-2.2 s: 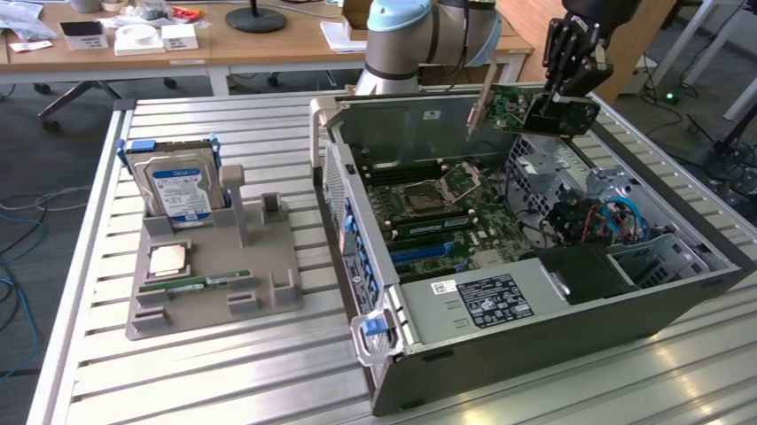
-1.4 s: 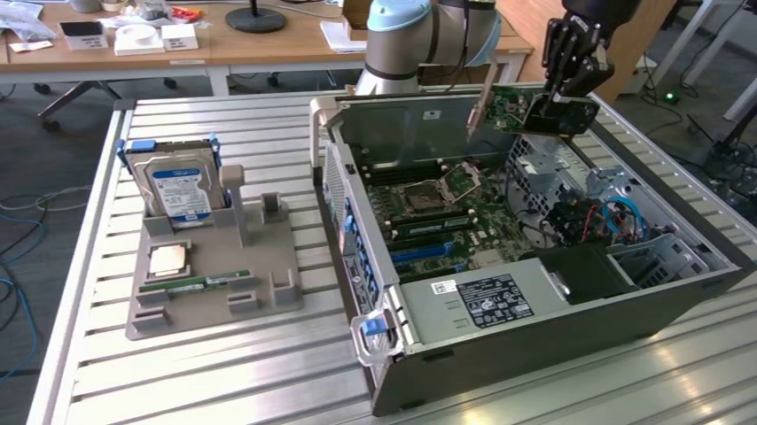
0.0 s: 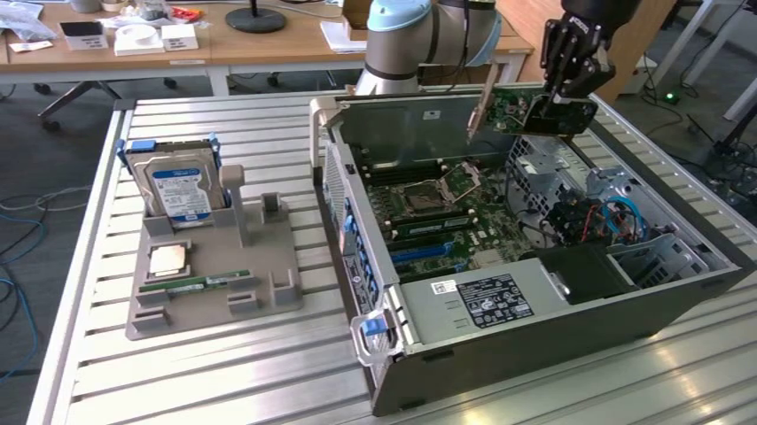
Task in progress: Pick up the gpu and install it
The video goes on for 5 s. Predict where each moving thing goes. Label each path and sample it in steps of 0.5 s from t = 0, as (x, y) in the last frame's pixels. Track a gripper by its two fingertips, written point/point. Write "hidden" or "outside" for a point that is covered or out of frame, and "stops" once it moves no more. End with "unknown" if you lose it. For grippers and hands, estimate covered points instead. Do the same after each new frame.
green graphics card with black fan: (535, 112) (535, 113) (535, 113) (535, 113) (534, 114) (533, 114) (531, 115) (528, 116) (525, 118) stops
gripper: (544, 105)/(549, 113) (544, 106)/(549, 113) (543, 106)/(549, 113) (543, 106)/(549, 113) (543, 106)/(549, 113) (542, 106)/(548, 114) (539, 108)/(545, 116) (535, 110)/(541, 117) stops

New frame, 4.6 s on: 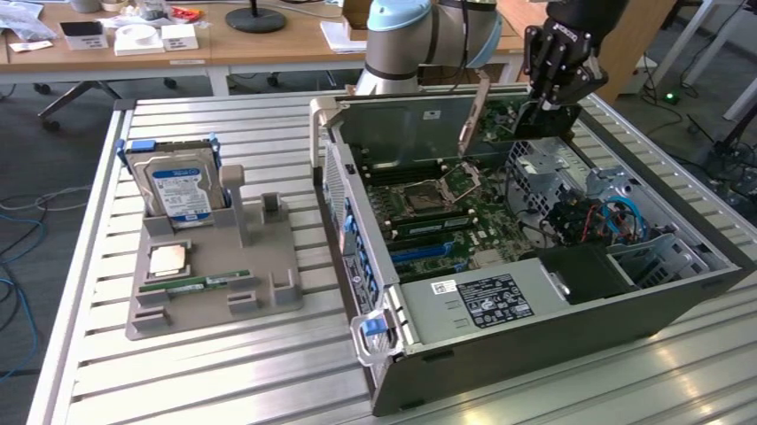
green graphics card with black fan: (522, 119) (521, 120) (521, 120) (519, 121) (517, 123) (514, 125) (509, 128) (504, 131) stops
gripper: (531, 111)/(537, 119) (530, 111)/(537, 119) (530, 113)/(536, 120) (529, 114)/(535, 121) (525, 116)/(531, 123) (522, 117)/(528, 124) (518, 120)/(524, 127) (513, 124)/(519, 131) stops

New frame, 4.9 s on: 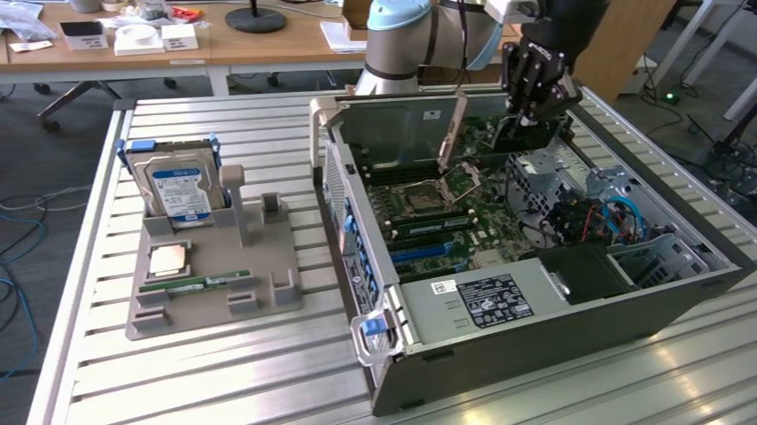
green graphics card with black fan: (500, 133) (497, 135) (495, 136) (493, 138) (492, 139) (490, 141) (488, 142) (484, 146) (483, 148) stops
gripper: (510, 126)/(516, 134) (507, 126)/(512, 134) (504, 127)/(510, 135) (502, 131)/(507, 139) (500, 133)/(505, 141) (499, 134)/(505, 142) (497, 135)/(502, 143) (492, 139)/(498, 147) (490, 142)/(495, 150) stops

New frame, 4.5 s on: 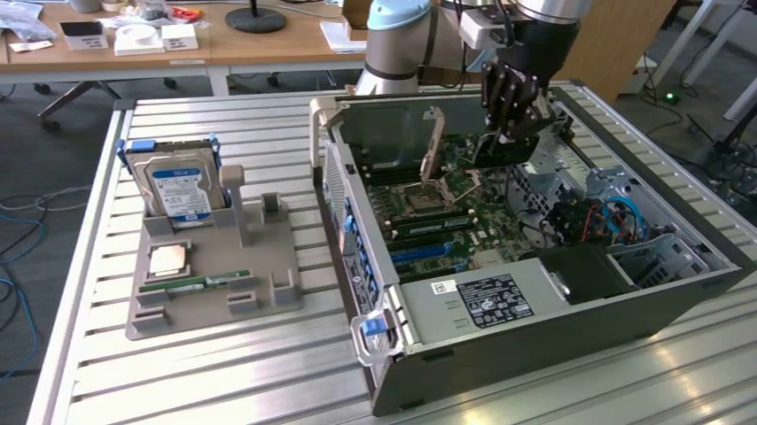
green graphics card with black fan: (483, 148) (480, 151) (477, 153) (474, 156) (472, 159) (472, 163) (471, 164) (471, 166) (471, 169) stops
gripper: (490, 142)/(495, 150) (487, 144)/(492, 152) (483, 148)/(488, 156) (482, 150)/(487, 158) (482, 153)/(487, 161) (482, 156)/(488, 164) (482, 157)/(487, 165) (481, 159)/(487, 167) (481, 161)/(487, 170) stops

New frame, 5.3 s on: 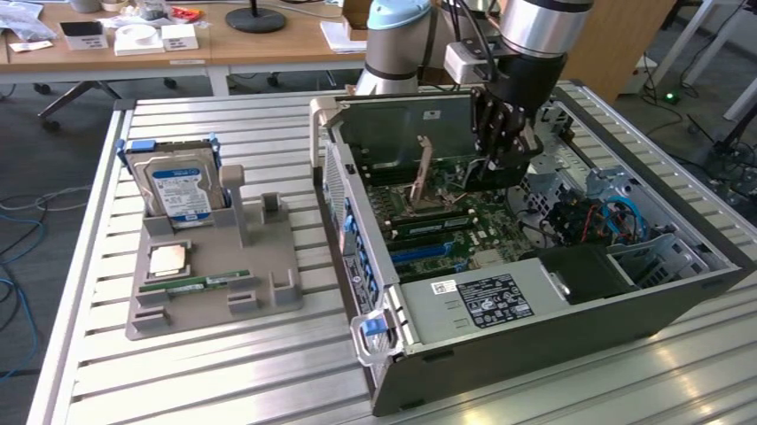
green graphics card with black fan: (470, 174) (469, 173) (469, 175) (471, 178) (470, 180) (469, 182) (469, 184) stops
gripper: (480, 167)/(485, 175) (479, 167)/(485, 175) (479, 165)/(484, 174) (481, 172)/(486, 181) (480, 174)/(486, 182) (479, 177)/(484, 185) stops

